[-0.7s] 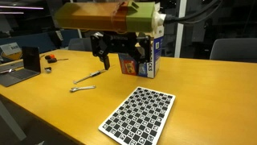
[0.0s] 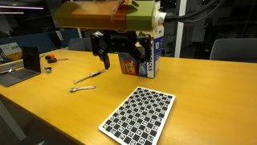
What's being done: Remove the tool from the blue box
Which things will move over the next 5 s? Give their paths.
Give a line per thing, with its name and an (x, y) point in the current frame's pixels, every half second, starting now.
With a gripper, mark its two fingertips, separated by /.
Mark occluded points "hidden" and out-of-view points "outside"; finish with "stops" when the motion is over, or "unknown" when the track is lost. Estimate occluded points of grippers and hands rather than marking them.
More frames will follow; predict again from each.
gripper: (137, 71)/(109, 68) (143, 57)/(117, 55) (154, 39)/(134, 39) (156, 39)/(140, 39) (147, 30)/(135, 31) (141, 33)/(130, 33) (139, 41)/(128, 40) (142, 39)/(130, 40) (144, 41)/(132, 41) (145, 47)/(136, 47) (142, 48)/(140, 48)

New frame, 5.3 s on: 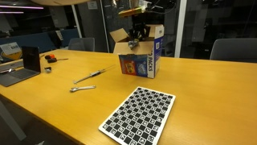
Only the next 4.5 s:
adjustable wrench with black and yellow handle: (135, 41) (133, 32) (132, 26) (133, 37) (137, 58) (139, 81) (134, 101) (134, 105) stops
gripper: (142, 45)/(139, 45) (139, 32)/(137, 32) (139, 23)/(136, 24) (139, 39)/(136, 39) (145, 62)/(143, 61) (146, 84)/(144, 83) (139, 107)/(137, 105) (143, 109)/(134, 100) (154, 74)/(137, 70) (136, 36)/(116, 40)

